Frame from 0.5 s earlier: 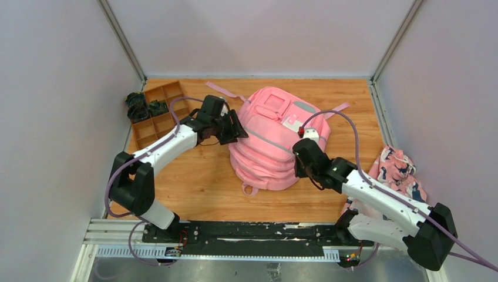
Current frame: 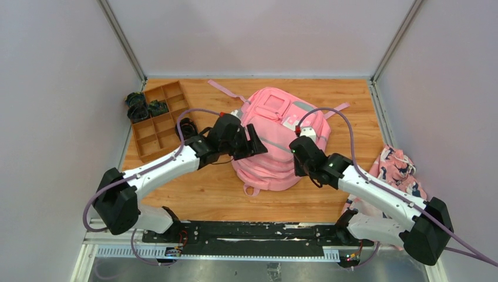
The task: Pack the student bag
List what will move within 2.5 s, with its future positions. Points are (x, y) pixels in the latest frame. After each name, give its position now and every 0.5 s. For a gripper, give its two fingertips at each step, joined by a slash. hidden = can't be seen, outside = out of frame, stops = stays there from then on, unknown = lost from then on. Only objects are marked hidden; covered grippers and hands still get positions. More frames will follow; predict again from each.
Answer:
robot's left gripper: (253, 154)/(267, 149) (264, 158)/(275, 152) (268, 156)/(273, 154) (267, 153)/(268, 153) (261, 151)/(261, 151) (241, 149)/(253, 149)
robot's right gripper: (298, 165)/(298, 165) (299, 165)/(299, 165) (299, 164)/(299, 164) (299, 162)/(299, 162) (295, 158)/(295, 158) (301, 152)/(317, 151)

